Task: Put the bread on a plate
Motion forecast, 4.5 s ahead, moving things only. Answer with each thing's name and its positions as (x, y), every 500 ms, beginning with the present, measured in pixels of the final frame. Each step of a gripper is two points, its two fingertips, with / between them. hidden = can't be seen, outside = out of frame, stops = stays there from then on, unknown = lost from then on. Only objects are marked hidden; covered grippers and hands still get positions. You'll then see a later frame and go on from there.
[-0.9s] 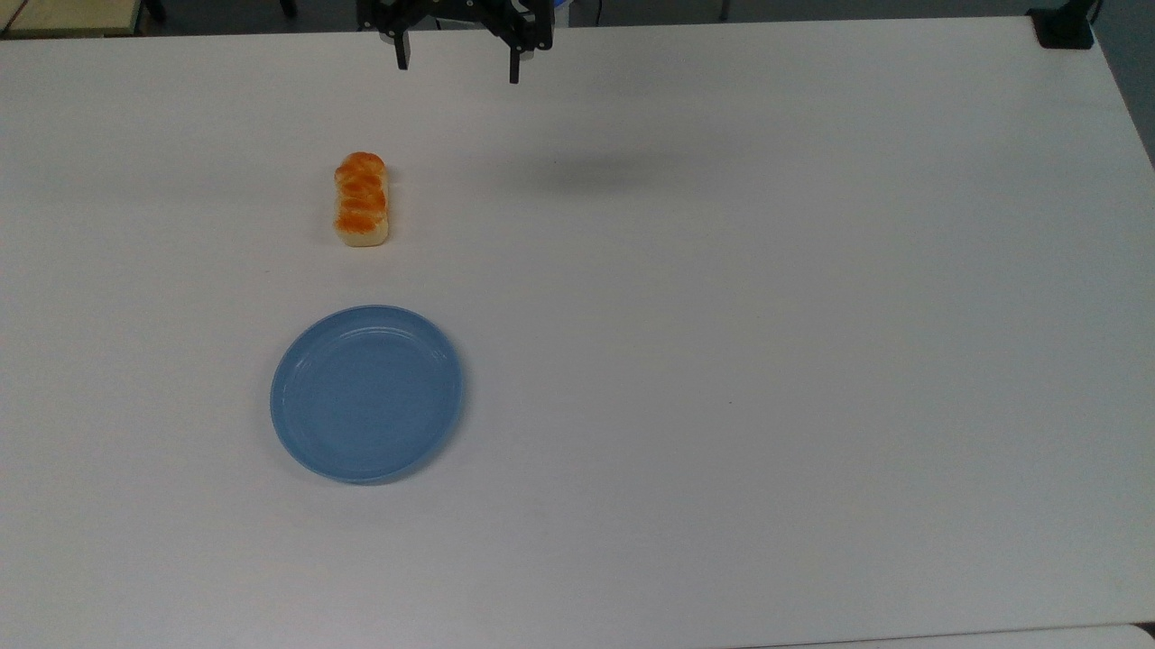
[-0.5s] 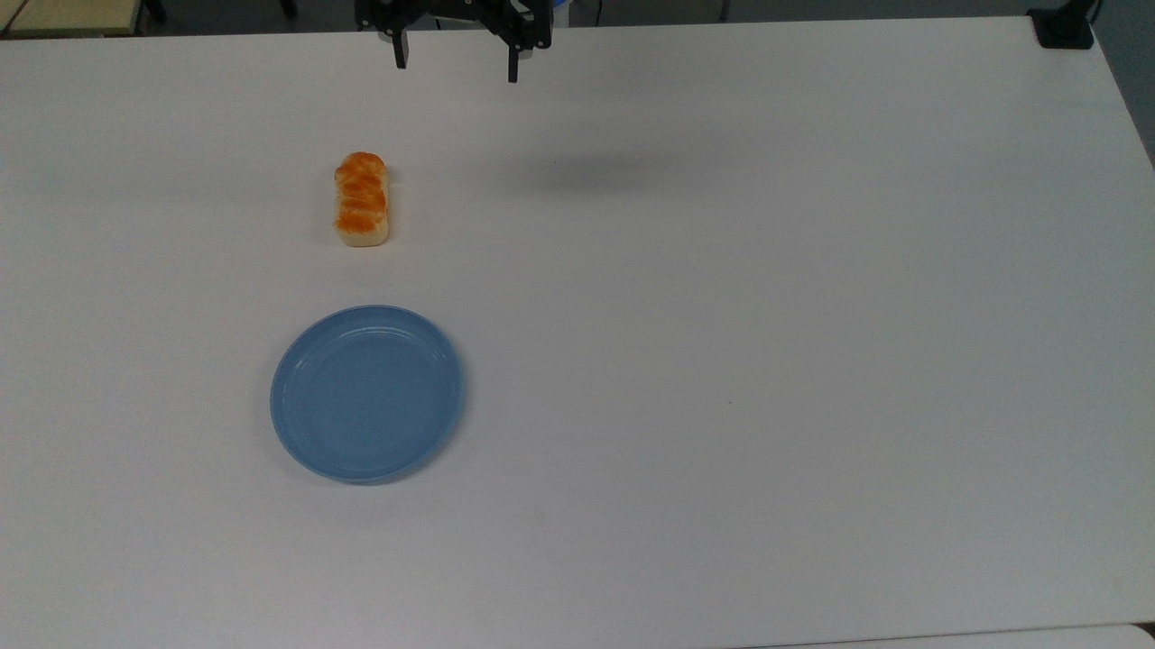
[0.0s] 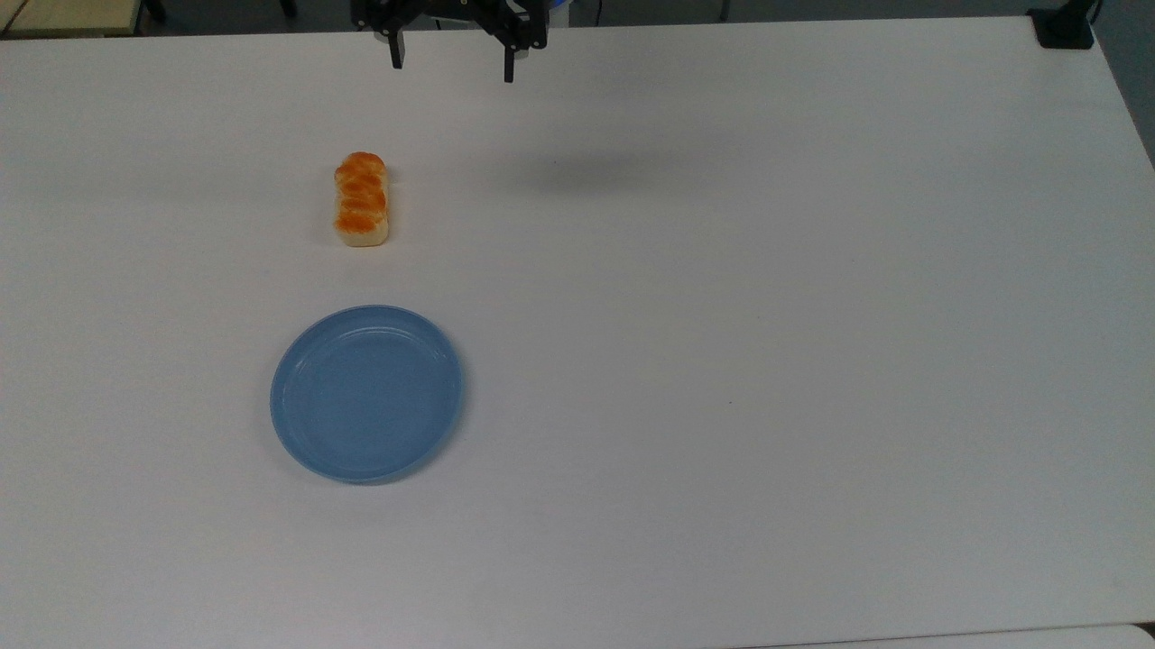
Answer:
bread loaf: (361, 198) (361, 198) (361, 198) (361, 198) (344, 204) (331, 239) (339, 320) (371, 381) stops
gripper: (402, 62)/(502, 74) (365, 106)/(455, 108) (340, 171)/(417, 168) (333, 195)/(405, 192) (343, 203)/(389, 201) (294, 230)/(347, 228) (315, 315)/(370, 314) (341, 376)/(403, 377) (312, 346)/(401, 349) (327, 129)/(431, 137)

